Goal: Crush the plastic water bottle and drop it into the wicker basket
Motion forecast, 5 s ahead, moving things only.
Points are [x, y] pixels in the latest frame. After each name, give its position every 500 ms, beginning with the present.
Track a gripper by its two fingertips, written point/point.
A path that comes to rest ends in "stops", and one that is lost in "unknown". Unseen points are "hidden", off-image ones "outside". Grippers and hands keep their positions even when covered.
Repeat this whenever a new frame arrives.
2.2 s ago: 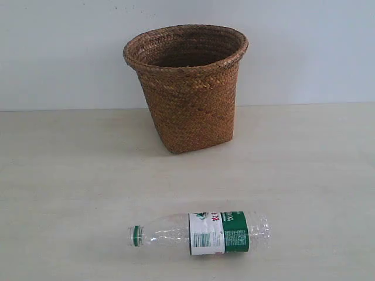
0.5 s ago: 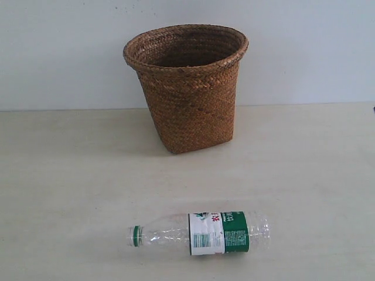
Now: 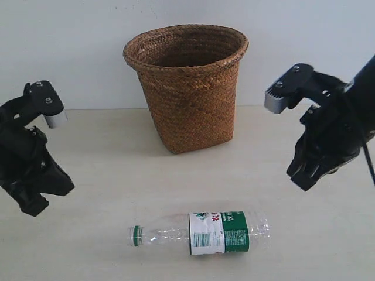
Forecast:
robot's left gripper: [69, 184]/[70, 187] [117, 194]/[111, 242] [145, 214]/[135, 260] [147, 228]/[143, 251] [146, 228]/[143, 250] [146, 229]/[143, 251] [146, 236]/[144, 257] stops
robot's right gripper: [290, 177]/[290, 177] [272, 196]/[272, 196] [259, 188]/[259, 188] [235, 187]/[235, 187] [222, 216]/[222, 216] [222, 238]/[222, 238] [230, 241]/[230, 241] [227, 228]/[227, 228] [204, 206]/[205, 206] [188, 227]/[188, 227] [191, 236]/[191, 236]

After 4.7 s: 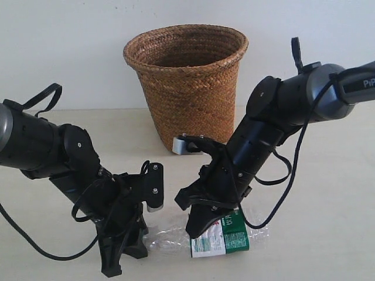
clear plastic water bottle: [201, 235] [201, 236] [201, 237] [202, 238] [202, 237] [199, 233] [202, 224] [217, 182] [210, 103] [200, 57] hidden
robot's left gripper: [145, 235]/[144, 256] [145, 236]/[143, 257] [145, 236]/[143, 257] [144, 242]/[143, 262] [143, 245]/[142, 265] [143, 241]/[143, 261] [138, 235]/[137, 255] [150, 189]/[147, 211] [151, 17]/[162, 37] [159, 13]/[173, 37] [135, 71]/[136, 73]
robot's right gripper: [191, 232]/[191, 232] [191, 239]/[191, 239] [198, 248]/[198, 247] [202, 249]/[202, 249] [205, 252]/[205, 252] [206, 237]/[206, 237] [237, 169]/[238, 169] [340, 173]/[340, 173] [333, 173]/[333, 173] [323, 170]/[324, 170] [365, 175]/[366, 175]

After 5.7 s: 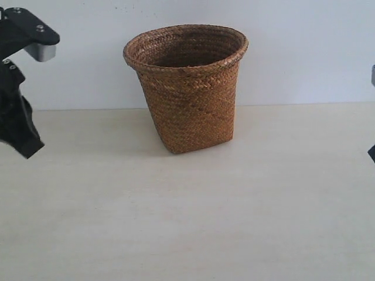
robot's left gripper: [27, 134]/[29, 137] outside outside outside outside outside outside outside stops

